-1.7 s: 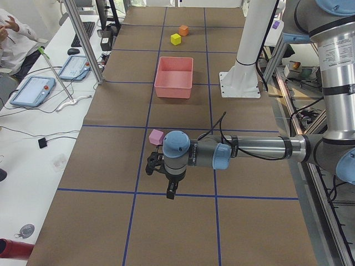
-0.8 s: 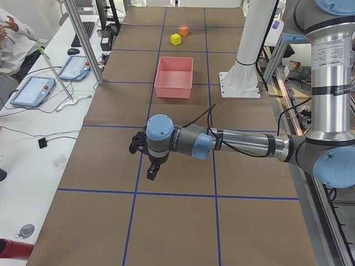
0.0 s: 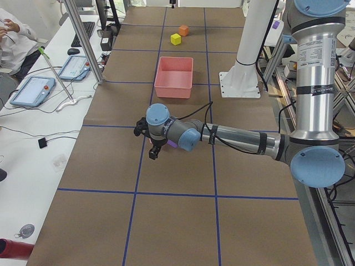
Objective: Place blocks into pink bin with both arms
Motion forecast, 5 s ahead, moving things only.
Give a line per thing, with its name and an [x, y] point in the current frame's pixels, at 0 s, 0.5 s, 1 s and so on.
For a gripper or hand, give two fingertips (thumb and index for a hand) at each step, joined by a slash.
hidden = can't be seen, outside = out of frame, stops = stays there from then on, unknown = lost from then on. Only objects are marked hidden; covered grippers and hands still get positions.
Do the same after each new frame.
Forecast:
purple block: [174, 139] [174, 139] [174, 139] [174, 139] [174, 133] [175, 109] [176, 85] hidden hidden hidden hidden
human hand on the left: [4, 29]/[8, 32] [17, 53]/[20, 57] [24, 68]/[27, 72] stops
human hand on the right: [5, 20]/[3, 24] [24, 33]/[26, 38] [37, 42]/[40, 47] [38, 43]/[40, 48] stops
robot's left gripper: [156, 157]/[164, 142] [161, 146]/[168, 133] [167, 143]/[173, 131] [172, 143]/[179, 131] [173, 142]/[178, 134] [176, 120]/[180, 112] [177, 85]/[178, 78] [178, 76]/[179, 69] [175, 82]/[178, 72] [155, 112]/[165, 102] [146, 136]/[158, 125]
robot's right gripper: [173, 8]/[170, 3] [170, 14]/[169, 9] [170, 15]/[169, 9] [170, 15]/[168, 9] [170, 15]/[168, 9] [170, 15]/[169, 10] [170, 15]/[169, 10] [171, 17]/[169, 11] [171, 22]/[168, 17] [174, 30]/[169, 26] [176, 35]/[171, 31]

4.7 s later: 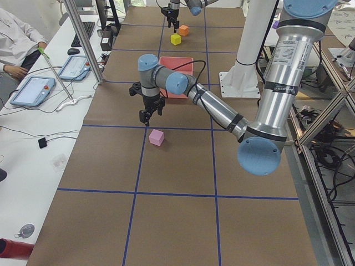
yellow block: [176, 39] [175, 40] [175, 40] [174, 41] [174, 48] [175, 55] [175, 62] [172, 67] [170, 73] [170, 74] hidden
pink block: [156, 137] [156, 137] [156, 137] [156, 137] [156, 137] [156, 137] [156, 137] [157, 137] [157, 137] [157, 137] [161, 122]
robot's left gripper: [148, 125]/[160, 115] [146, 138]/[158, 127] [146, 139]/[158, 128] [146, 139]/[158, 128] [145, 139]/[156, 127] [140, 148]/[149, 136] [137, 155]/[146, 142] [139, 147]/[148, 134] [147, 140]/[154, 128] [152, 141]/[159, 130] [157, 134]/[161, 127]
robot's right gripper: [174, 32]/[169, 28] [177, 37]/[172, 32] [178, 40]/[173, 35] [175, 41]/[172, 38] [169, 38]/[168, 36] [171, 46]/[171, 43] [174, 59]/[175, 54] [174, 57]/[174, 50] [169, 42]/[168, 35] [169, 36]/[166, 30] [170, 29]/[166, 24]

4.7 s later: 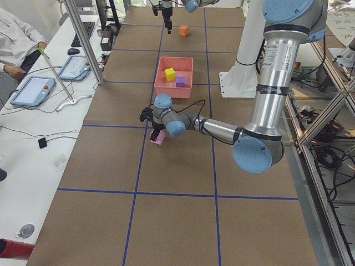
pink block: [158, 137] [163, 113] [167, 91] [166, 88] [165, 86] hidden hidden hidden hidden hidden hidden
orange block: [184, 30] [184, 30] [184, 30] [184, 30] [184, 30] [184, 30] [184, 30] [182, 31] [179, 32] [176, 35] [178, 44]
robot's left gripper: [154, 141]/[160, 131] [161, 124]/[165, 117] [166, 92]/[168, 85] [171, 78]/[171, 71] [170, 78]/[172, 68] [168, 89]/[172, 79] [162, 103]/[170, 93] stops
robot's right gripper: [169, 34]/[166, 28] [170, 26]/[167, 21] [174, 24]/[170, 19] [174, 22]/[170, 17] [176, 21]/[171, 16] [180, 24]/[174, 20] [184, 27]/[177, 23] [186, 30]/[179, 26] [184, 32]/[180, 29] [175, 34]/[173, 31] [166, 39]/[165, 36]

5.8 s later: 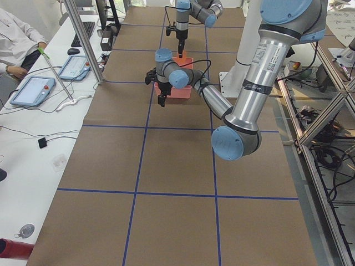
orange block: [181, 58] [183, 64] [185, 69] stops
robot's left gripper: [163, 107]/[169, 96] [163, 107]/[168, 97] [162, 111]/[169, 100] [153, 129]/[161, 118] [145, 155]/[157, 142] [148, 190]/[159, 172] [155, 201]/[163, 181] [160, 198]/[165, 177] stops
robot's right gripper: [180, 58]/[181, 54] [187, 62]/[188, 54] [178, 51]/[178, 44] [170, 28]/[167, 22] [171, 11]/[167, 7] [175, 5]/[172, 0] stops

